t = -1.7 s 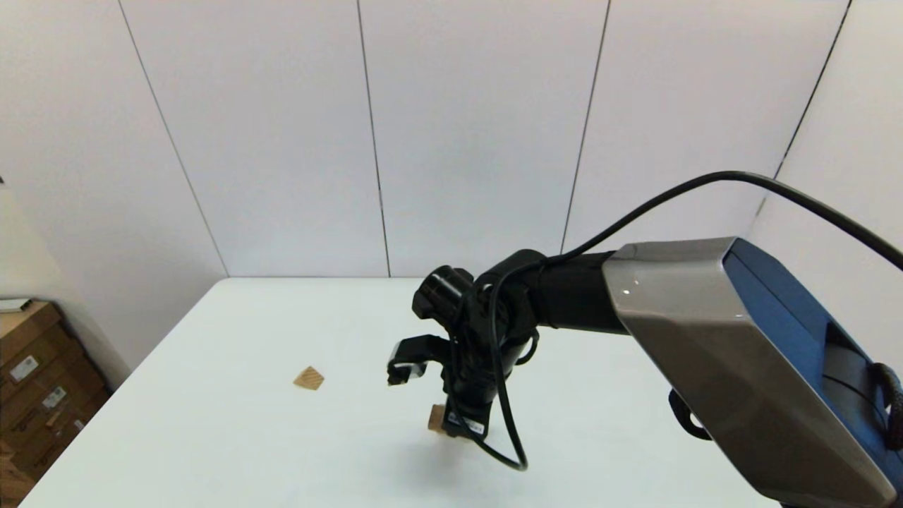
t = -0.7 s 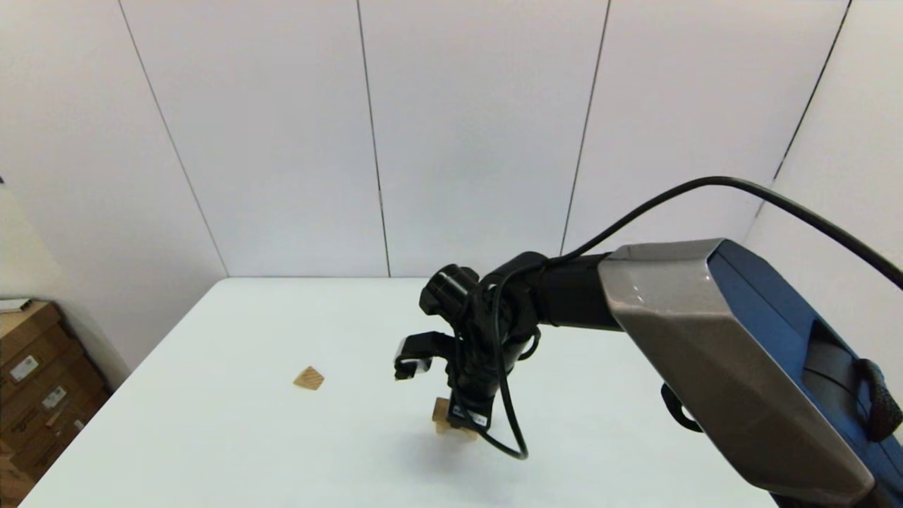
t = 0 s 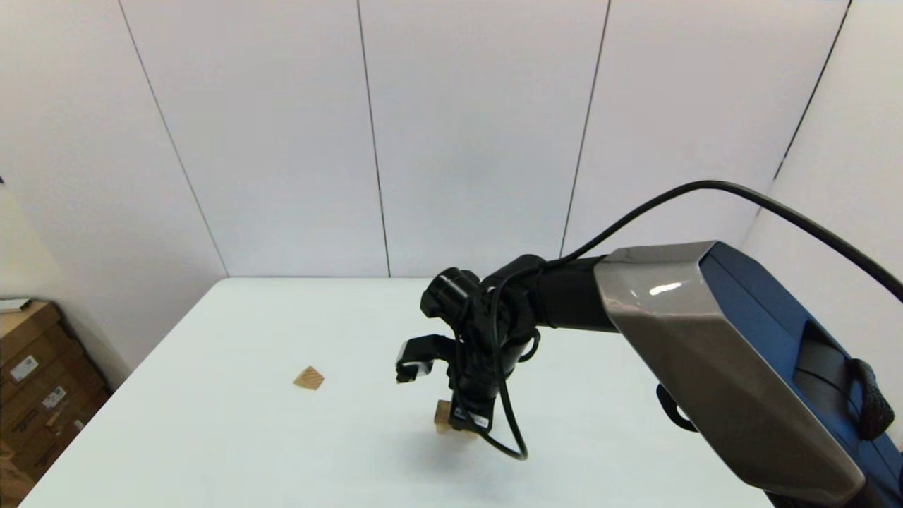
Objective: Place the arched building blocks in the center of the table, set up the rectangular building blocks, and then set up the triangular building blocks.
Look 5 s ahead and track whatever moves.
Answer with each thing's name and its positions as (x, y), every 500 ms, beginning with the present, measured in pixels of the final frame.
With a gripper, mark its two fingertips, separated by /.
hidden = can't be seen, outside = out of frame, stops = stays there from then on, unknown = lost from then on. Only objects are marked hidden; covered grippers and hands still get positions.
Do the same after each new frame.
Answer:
robot's right gripper: (461, 423)/(463, 409) (462, 421)/(464, 407) (459, 418)/(462, 405) (460, 419)/(463, 406) (461, 420)/(463, 406) (462, 419)/(464, 405) (463, 417)/(465, 404) (461, 433)/(468, 391) (472, 404)/(485, 351) (554, 360)/(576, 298) (717, 426)/(743, 344)

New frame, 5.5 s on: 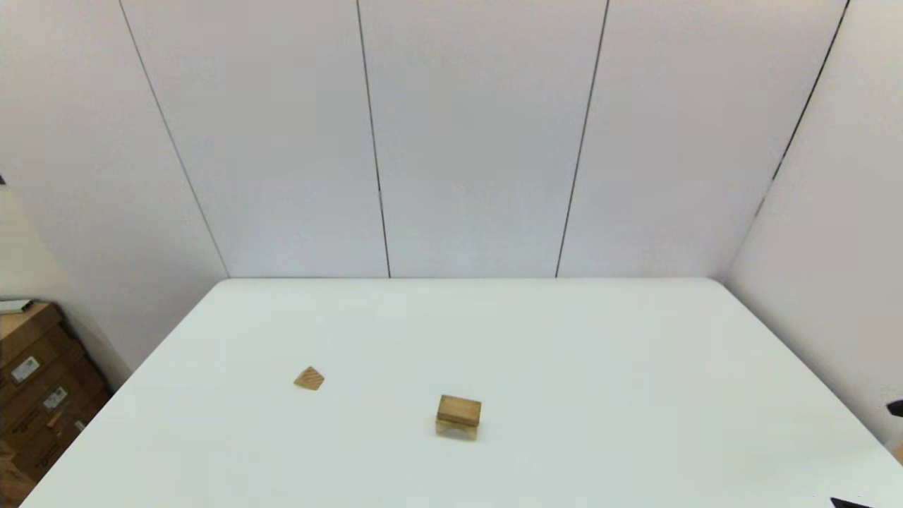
robot's right gripper: outside/(898, 423) outside outside outside outside outside outside stops

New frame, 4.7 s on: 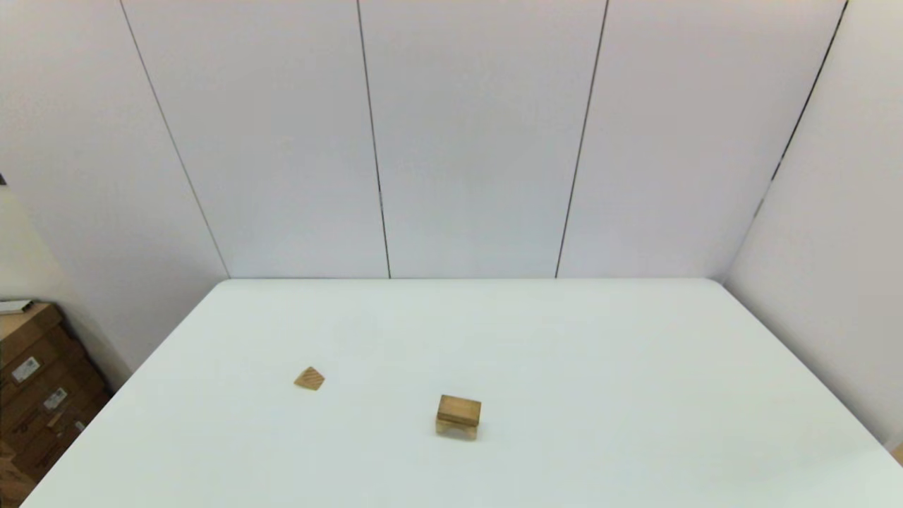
robot's left gripper: outside outside (42, 369)/(135, 383) (136, 363)/(211, 370) (156, 362)/(227, 364) (213, 330)/(275, 305) (262, 341)/(313, 303) (280, 368)/(319, 324) (284, 384)/(318, 337) (284, 389)/(316, 342) (287, 393)/(317, 346)

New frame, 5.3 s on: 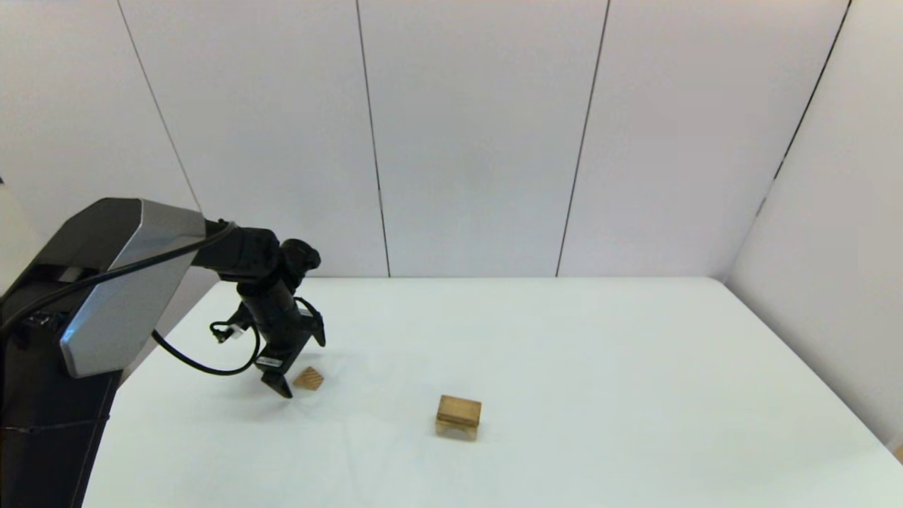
triangular wooden block: (309, 378) (309, 378) (309, 378) (311, 375) (314, 357) (334, 335) (380, 340) (413, 363) (436, 385) stops
robot's left gripper: (289, 395)/(318, 348) (291, 394)/(319, 347) (292, 394)/(319, 349) (303, 380)/(312, 366) (304, 368)/(310, 359) (325, 335)/(330, 325) (374, 342)/(378, 331) (407, 371)/(410, 360) (427, 389)/(431, 378) stops

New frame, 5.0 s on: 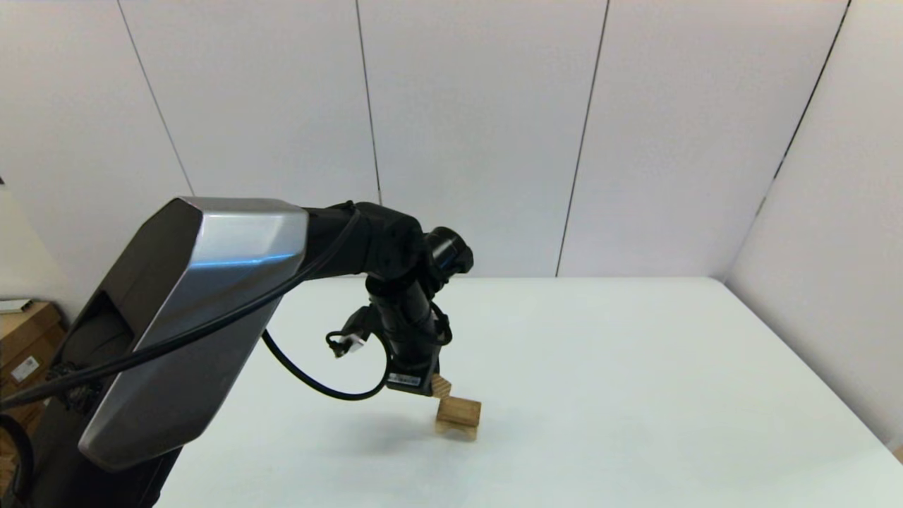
triangular wooden block: (437, 387) (445, 385) (456, 396) stops
robot's left gripper: (427, 391)/(431, 379) (435, 389)/(439, 377) (445, 399)/(448, 386) (453, 406)/(456, 393) (452, 408)/(456, 396) (451, 409)/(454, 397) (451, 409)/(454, 397) (448, 406)/(451, 394) (448, 406)/(451, 393) (448, 407)/(452, 394) (442, 401)/(446, 389)

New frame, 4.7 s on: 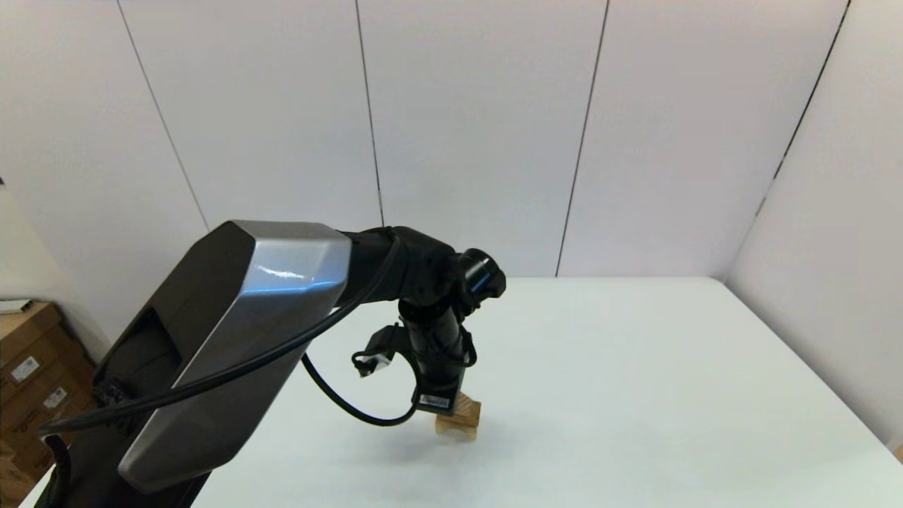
robot's left gripper: (448, 406)/(451, 394) (442, 401)/(446, 389) (446, 400)/(449, 388) (449, 404)/(453, 392) (451, 409)/(455, 397) (452, 409)/(455, 397) (453, 407)/(456, 395) (455, 404)/(458, 391) (454, 406)/(457, 394) (452, 412)/(459, 388) (443, 418)/(457, 370)

